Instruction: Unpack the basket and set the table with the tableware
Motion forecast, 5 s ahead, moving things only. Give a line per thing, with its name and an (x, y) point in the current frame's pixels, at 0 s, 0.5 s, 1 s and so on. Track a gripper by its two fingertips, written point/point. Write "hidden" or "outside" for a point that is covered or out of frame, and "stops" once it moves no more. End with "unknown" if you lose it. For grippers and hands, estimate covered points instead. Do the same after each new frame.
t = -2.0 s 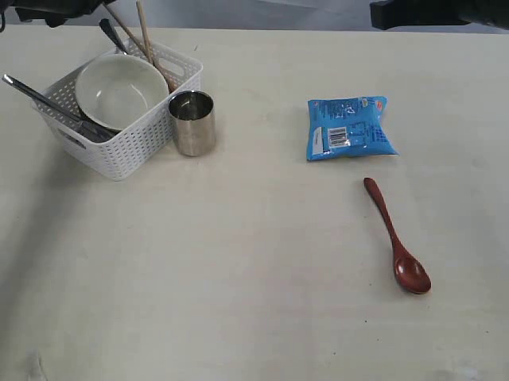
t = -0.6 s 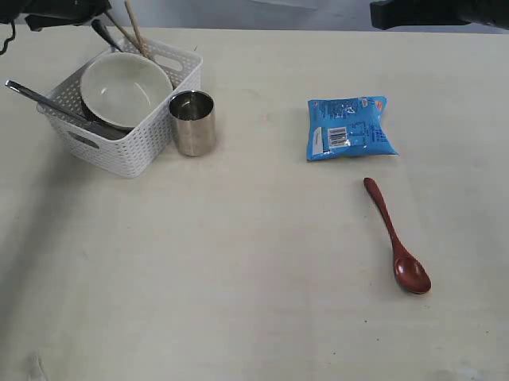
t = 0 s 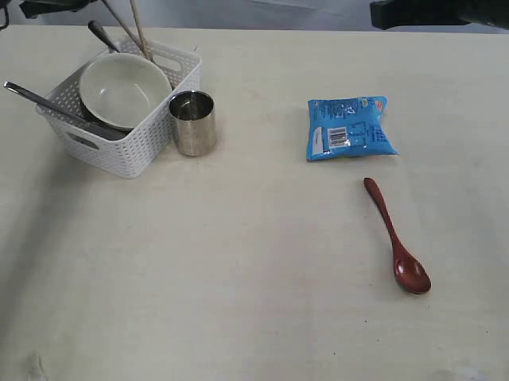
wooden chopstick: (134, 40) (137, 40) (138, 40) (144, 38) (151, 36) (143, 8) (206, 36) (247, 77) (276, 94) (301, 106) (313, 105)
wooden chopstick: (145, 48) (145, 48) (146, 48) (160, 55) (174, 62) stops
robot's left gripper: outside outside outside outside outside outside outside outside (290, 18)/(293, 18) (296, 11)/(299, 10) (310, 3)/(313, 2)
robot's right gripper: outside outside outside outside outside outside outside outside (310, 67)/(354, 45) (289, 77)/(341, 56) (289, 102)/(329, 84)

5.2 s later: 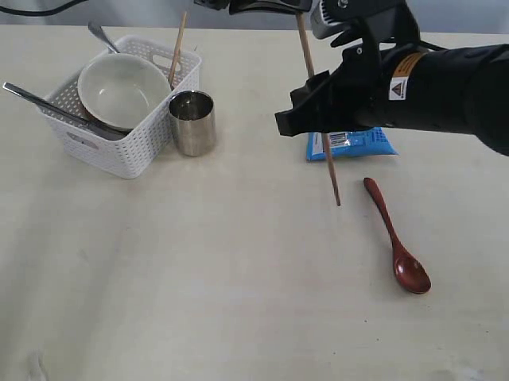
wooden chopstick: (318, 105) (321, 102) (371, 116) (422, 177) (432, 222) (422, 233) (404, 226) (366, 221) (357, 234) (356, 246) (339, 248)
robot's left gripper: (311, 3)/(314, 2) (311, 2)/(315, 0) outside (254, 33)/(293, 39) (244, 36)/(284, 45) stops
robot's right gripper: (295, 100)/(319, 90) (303, 92)/(306, 91) (360, 116)/(363, 115) (423, 174)/(426, 173) (416, 226)/(419, 226) (406, 222)/(410, 222) (405, 221)/(409, 221) (350, 212)/(353, 211) (346, 228)/(349, 228) (344, 231)/(355, 231) (329, 219)/(358, 220)

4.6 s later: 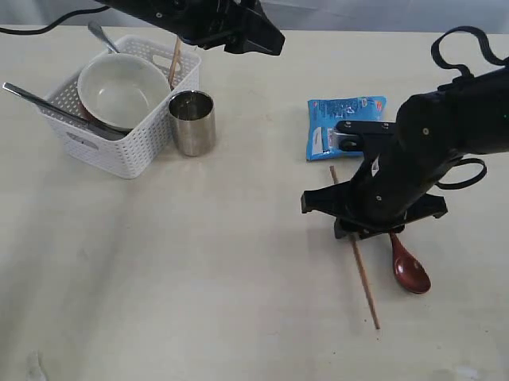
wooden chopstick: (355, 248) (335, 248) stops
wooden chopstick: (174, 62) (174, 62) (174, 62) (174, 62) (176, 62) (179, 63) (173, 61) (164, 58) (163, 55) (163, 48) (162, 32)
robot's left gripper: (245, 38)/(284, 47) (246, 38)/(284, 47) (211, 24)/(252, 42) (166, 10)/(211, 21) (173, 28)/(214, 37) (188, 29)/(202, 32) (193, 29)/(196, 30) outside outside outside outside
robot's right gripper: (337, 232)/(363, 232) (328, 215)/(356, 216) (335, 140)/(365, 135) (399, 74)/(430, 70) (398, 71)/(428, 66) (397, 68)/(427, 64) (396, 66)/(427, 62) (394, 63)/(425, 58) (394, 62)/(425, 57) (394, 61)/(425, 56) (363, 58)/(393, 50)

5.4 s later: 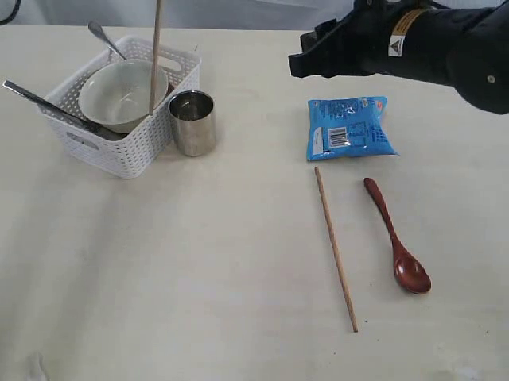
wooden chopstick: (157, 38) (185, 60) (210, 72) (223, 81) (253, 85) (323, 98) (380, 179) (368, 219) (359, 242) (355, 238) (351, 234)
robot's right gripper: (302, 44)/(334, 32) (226, 39)/(255, 29) (196, 50)/(237, 41) (198, 44)/(239, 37) (219, 46)/(222, 45) (294, 88)/(297, 88) (364, 168)/(368, 168) (364, 213)/(367, 213) (343, 226)/(347, 226) (341, 221)/(344, 220) (335, 217)/(346, 215)

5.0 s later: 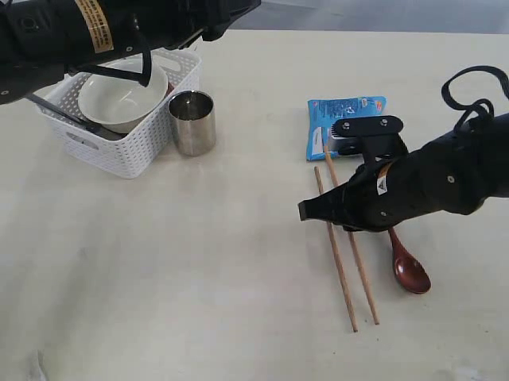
wooden chopstick: (336, 249) (338, 248) (338, 248) (339, 247) (345, 246) (358, 244) (371, 242) stops
wooden chopstick: (351, 234) (381, 240) stops
robot's left gripper: outside outside outside outside (223, 2)/(258, 1) (219, 4)/(255, 5) outside/(126, 7) (59, 16)/(103, 26) (89, 32)/(124, 23) (100, 29)/(123, 23) (112, 20)/(113, 20)
robot's right gripper: (335, 217)/(346, 215) (321, 211)/(352, 207) (313, 198)/(314, 198) (313, 214)/(313, 214) (336, 208)/(337, 208) (338, 202)/(338, 202) (342, 83)/(342, 83) (377, 44)/(377, 44) stops

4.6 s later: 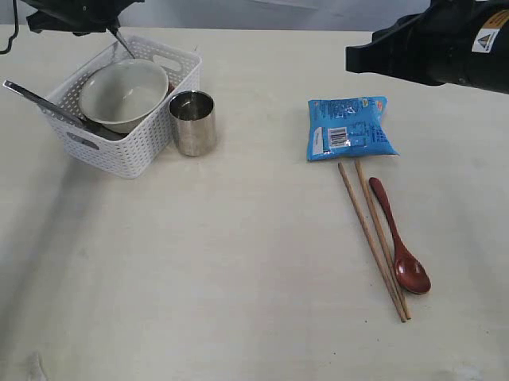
metal fork: (135, 60) (129, 60) (133, 39) (130, 13) (118, 49) (168, 129) (215, 191) (189, 226) (168, 246) (172, 248) (166, 248)
robot's left gripper: (106, 27)/(117, 24) (112, 18)/(114, 17) outside outside outside (168, 28)/(169, 28) (208, 73)/(209, 73) (186, 117)/(186, 117) (187, 159)/(187, 159) (182, 169)/(182, 168) (175, 176)/(176, 175)
robot's right gripper: (377, 44)/(377, 44) (377, 44)/(377, 44) (377, 44)/(377, 44) (376, 41)/(378, 41) (336, 56)/(365, 47) stops

